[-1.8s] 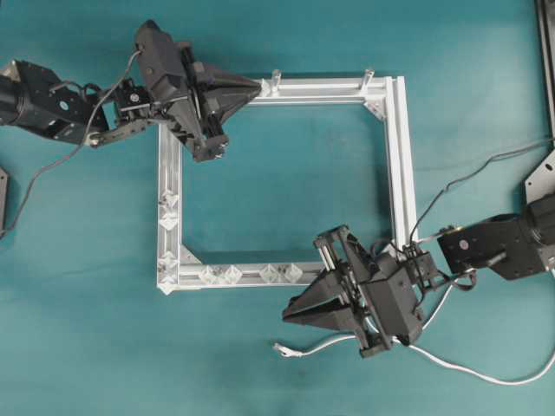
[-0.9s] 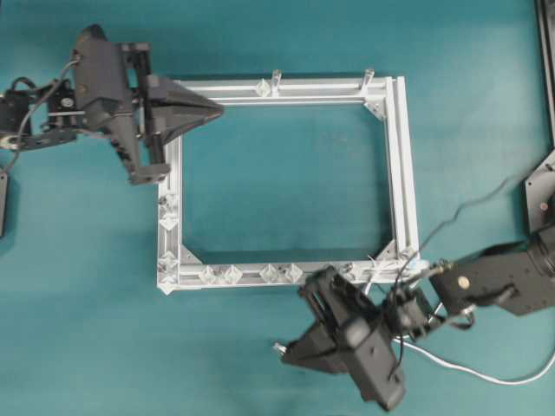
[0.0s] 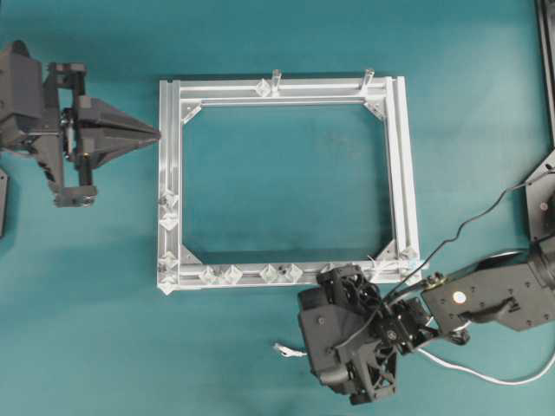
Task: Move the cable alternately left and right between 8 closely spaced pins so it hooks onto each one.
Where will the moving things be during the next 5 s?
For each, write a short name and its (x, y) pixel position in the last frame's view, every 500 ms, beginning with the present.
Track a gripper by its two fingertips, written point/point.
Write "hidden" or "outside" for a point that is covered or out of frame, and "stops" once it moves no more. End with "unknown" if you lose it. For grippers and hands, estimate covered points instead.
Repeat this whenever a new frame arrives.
white cable: (444, 323) (444, 323) (444, 323) (444, 323) (447, 324) (461, 326) (475, 328) (477, 325) (474, 322) (472, 319) (471, 317)
left gripper: (160, 133)/(160, 137) (127, 137)/(127, 140) (84, 143)/(84, 147) (59, 149)/(59, 153) (61, 154)/(61, 157) stops
right gripper: (317, 333)/(323, 365) (302, 334)/(306, 366) (298, 335)/(301, 364) (296, 340)/(298, 359) (305, 346)/(305, 351) (346, 336)/(345, 340) (388, 326)/(385, 329) (403, 302)/(399, 305) (395, 282)/(391, 284) (385, 271)/(381, 273) (380, 266)/(375, 268)

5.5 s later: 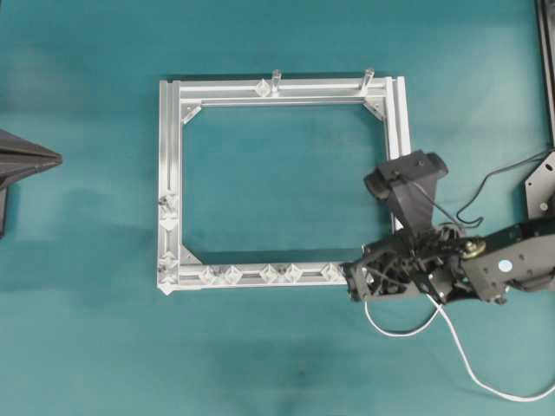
white cable: (469, 315) (462, 308) (456, 303) (452, 306) (449, 309) (445, 311) (444, 311) (444, 311) (438, 308) (430, 303) (425, 302)
right gripper: (374, 261)/(369, 263) (358, 236)/(354, 238) (347, 224)/(342, 226) (332, 236)/(327, 238) (317, 249)/(313, 251) (315, 270)/(311, 271) (320, 281)/(316, 283) (320, 281)/(316, 283) (324, 293)/(320, 294) (332, 314)/(328, 315) (324, 333)/(320, 335)

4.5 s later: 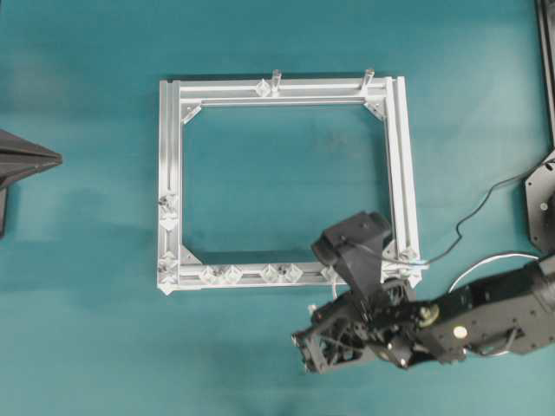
white cable: (430, 303) (425, 302) (415, 299) (419, 298) (422, 298) (422, 297) (421, 296) (417, 291) (413, 288) (411, 288) (408, 289)
right gripper: (332, 314)/(328, 315) (324, 333)/(320, 334) (275, 319)/(271, 321) (265, 293)/(261, 294) (263, 276)/(259, 276) (261, 269)/(257, 270) (260, 264)/(256, 265) (256, 240)/(252, 241) (252, 222)/(248, 223) (243, 228)/(239, 229) (228, 242)/(224, 244)

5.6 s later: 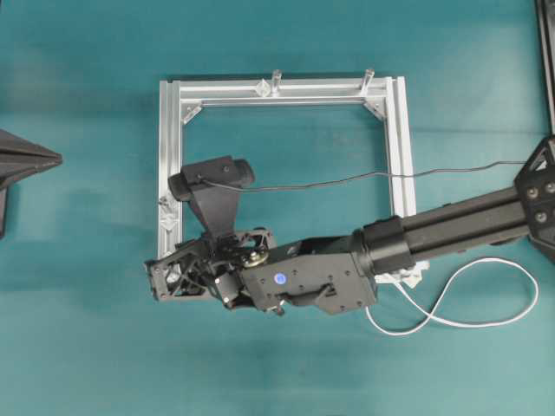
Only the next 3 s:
white cable: (404, 289) (404, 290) (400, 290) (388, 289) (382, 290) (352, 291) (345, 291)
right gripper: (210, 260)/(206, 262) (209, 264)/(205, 266) (207, 277)/(202, 278) (202, 309)/(198, 311) (199, 317)/(194, 319) (146, 319)/(141, 321) (129, 299)/(125, 300)

